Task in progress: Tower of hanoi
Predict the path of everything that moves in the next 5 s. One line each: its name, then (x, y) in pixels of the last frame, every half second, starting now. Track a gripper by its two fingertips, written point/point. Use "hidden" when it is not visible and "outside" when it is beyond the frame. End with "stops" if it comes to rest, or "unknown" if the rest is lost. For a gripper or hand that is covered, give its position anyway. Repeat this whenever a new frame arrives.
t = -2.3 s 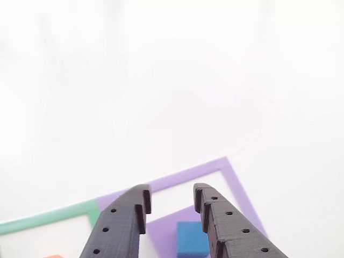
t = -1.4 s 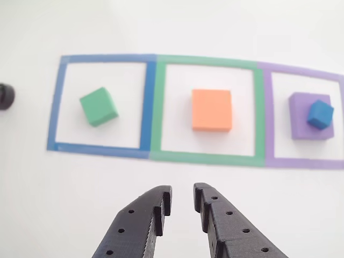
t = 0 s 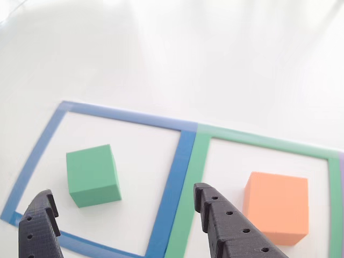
green cube: (94, 176) (113, 171) (124, 184) (134, 196) (152, 207) (150, 191) (157, 188) stops
small blue cube: hidden hidden hidden hidden hidden hidden hidden hidden hidden (295, 149) (267, 116)
large purple block: hidden hidden hidden hidden hidden hidden hidden hidden hidden (286, 148) (259, 119)
black robot gripper: (46, 191)/(199, 185) (46, 191)/(199, 185) (46, 191)/(199, 185) (46, 191)/(199, 185) (46, 191)/(199, 185) (83, 187)/(199, 185) (112, 185)/(200, 185) stops

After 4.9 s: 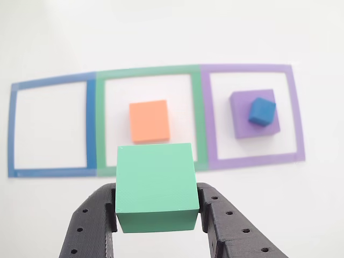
green cube: (157, 188) (157, 188) (157, 188) (157, 188) (157, 188) (157, 188) (157, 188) (157, 188) (157, 193) (157, 228) (127, 221)
small blue cube: (262, 112) (286, 133) (310, 155) (333, 176) (343, 162) hidden hidden hidden hidden (343, 209) (288, 197)
large purple block: (255, 114) (275, 140) (295, 165) (315, 191) (331, 185) (343, 203) (343, 201) (343, 198) (343, 192) (339, 223) (280, 202)
black robot gripper: (112, 185)/(200, 185) (112, 185)/(200, 185) (112, 185)/(200, 185) (112, 185)/(200, 185) (112, 185)/(200, 185) (112, 185)/(200, 185) (112, 185)/(200, 185) (112, 185)/(200, 185) (101, 185)/(200, 185) (68, 189)/(199, 185) (137, 188)/(199, 185)

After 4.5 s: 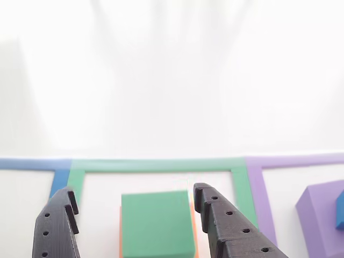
green cube: (157, 228) (127, 221) (99, 180) (75, 168) (46, 175) hidden hidden hidden hidden hidden hidden
small blue cube: (343, 209) (288, 197) (216, 150) (174, 127) (153, 119) (148, 159) (143, 199) (139, 217) (151, 212) (164, 208) (168, 206)
large purple block: (339, 223) (280, 202) (211, 153) (172, 130) (152, 124) (147, 167) (143, 211) (140, 231) (151, 225) (164, 221) (172, 224)
black robot gripper: (68, 189)/(199, 185) (137, 188)/(199, 185) (166, 187)/(199, 185) (166, 187)/(199, 185) (98, 185)/(199, 185) (73, 189)/(199, 185) (47, 192)/(199, 185) (41, 193)/(199, 185) (49, 191)/(199, 185) (67, 189)/(199, 185) (91, 187)/(200, 185)

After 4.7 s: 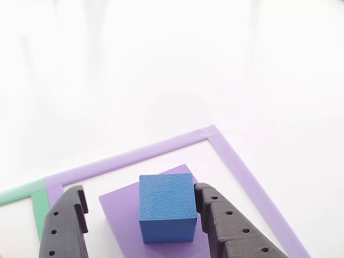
green cube: hidden hidden hidden hidden (153, 153) (167, 147) (165, 181) (156, 215) (155, 232) (155, 221) (155, 213)
small blue cube: (168, 208) (168, 204) (168, 200) (168, 198) stops
large purple block: (167, 221) (175, 226) (183, 230) (194, 238) (233, 180) (267, 142) (289, 174) (308, 203) (324, 220) (328, 210) (331, 204)
black robot gripper: (78, 187)/(199, 185) (100, 186)/(200, 185) (122, 186)/(200, 185) (135, 185)/(200, 185) stops

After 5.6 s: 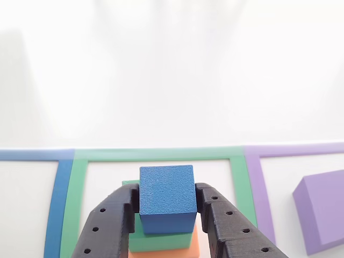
green cube: (157, 216) (146, 239) (130, 237) (88, 150) (38, 149) hidden hidden hidden hidden hidden hidden
small blue cube: (168, 199) (154, 232) (134, 237) (88, 147) (34, 145) hidden hidden hidden hidden hidden hidden
large purple block: (334, 211) (310, 237) (275, 232) (200, 119) (144, 98) (109, 111) (99, 141) (104, 172) (109, 202) (108, 202) (120, 201)
black robot gripper: (134, 185)/(200, 185) (132, 185)/(200, 185) (138, 186)/(199, 185) (161, 187)/(199, 185) (96, 188)/(199, 185) (25, 198)/(199, 185) (1, 205)/(199, 185) (1, 208)/(199, 185) (0, 212)/(199, 185) (0, 212)/(199, 185) (0, 209)/(199, 185)

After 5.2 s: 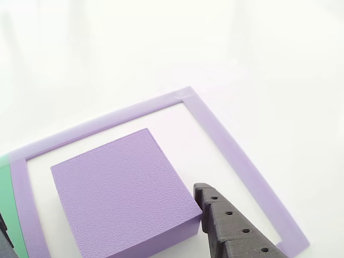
green cube: hidden hidden hidden hidden (12, 255) hidden hidden (226, 147) (256, 166) (294, 190) (316, 195)
small blue cube: hidden hidden hidden hidden (4, 257) hidden hidden (234, 145) (270, 160) (316, 180) (339, 180)
large purple block: (126, 201) (127, 196) (134, 188) (135, 185) (137, 192) stops
black robot gripper: (0, 207)/(199, 185) (35, 193)/(199, 185) (66, 189)/(200, 185) (68, 188)/(200, 185) stops

